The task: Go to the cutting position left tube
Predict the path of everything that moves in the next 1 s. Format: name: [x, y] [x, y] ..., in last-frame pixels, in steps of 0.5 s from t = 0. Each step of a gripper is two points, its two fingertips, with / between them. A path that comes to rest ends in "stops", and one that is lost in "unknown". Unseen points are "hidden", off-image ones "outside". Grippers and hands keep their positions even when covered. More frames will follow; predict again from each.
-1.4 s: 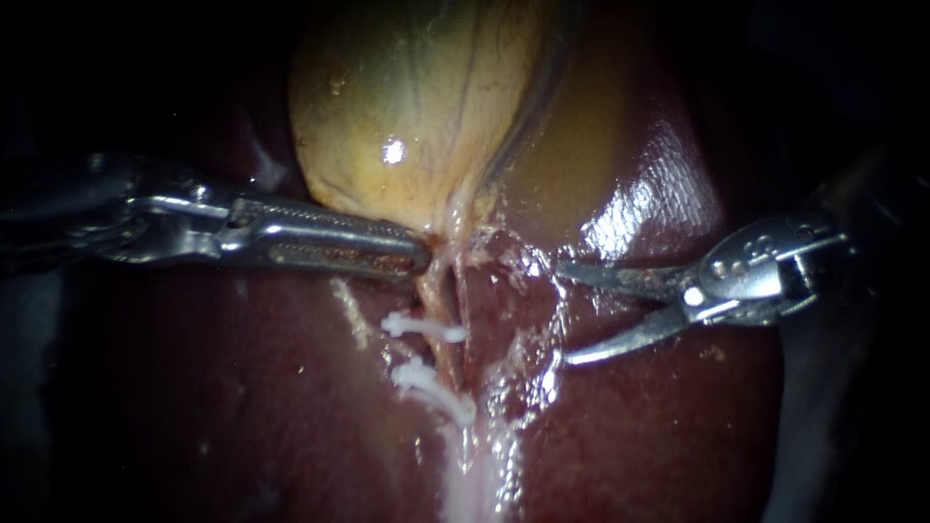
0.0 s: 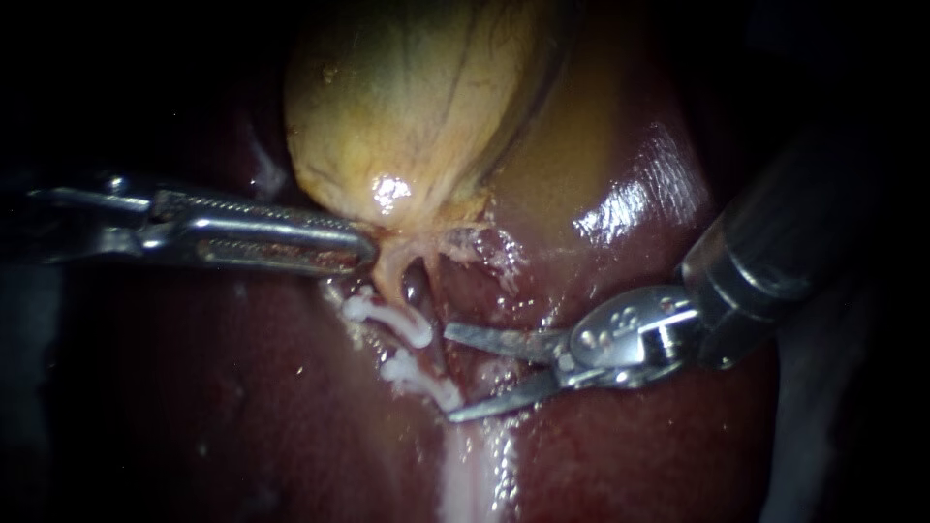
right gripper: [445, 331]/[449, 417] [414, 329]/[405, 407] [376, 331]/[356, 400]

